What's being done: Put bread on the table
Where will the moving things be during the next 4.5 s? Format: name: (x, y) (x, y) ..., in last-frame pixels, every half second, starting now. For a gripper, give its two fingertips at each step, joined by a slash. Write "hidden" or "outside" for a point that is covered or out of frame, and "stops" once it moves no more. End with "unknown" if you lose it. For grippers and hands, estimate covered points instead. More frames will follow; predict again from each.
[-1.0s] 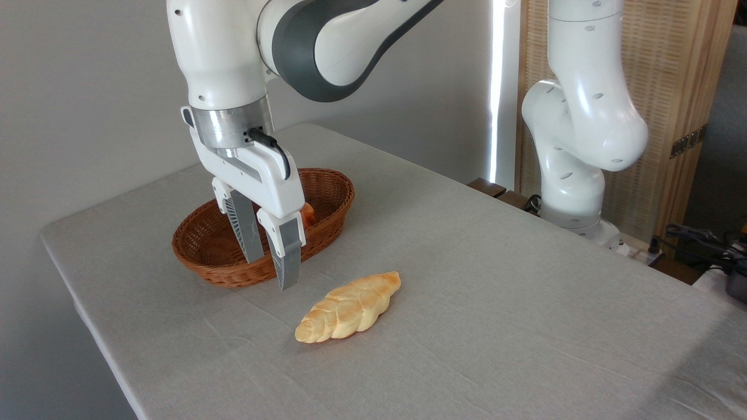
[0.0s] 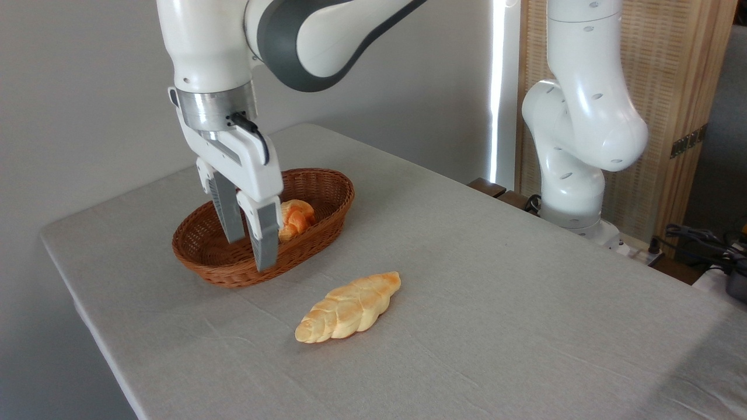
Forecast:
round orange bread roll: (292, 222) (293, 222) (294, 222) (293, 222) (292, 222) (281, 214) (268, 221) (272, 270) (268, 300) (261, 314)
robot gripper: (266, 268)/(236, 240) (287, 244)/(261, 226) (308, 220)/(287, 211) (304, 227)/(283, 215) (299, 230)/(281, 219) (284, 218)/(272, 209) (272, 227)/(258, 213) (277, 278)/(259, 260) (278, 307)/(256, 284) (277, 318)/(250, 292)

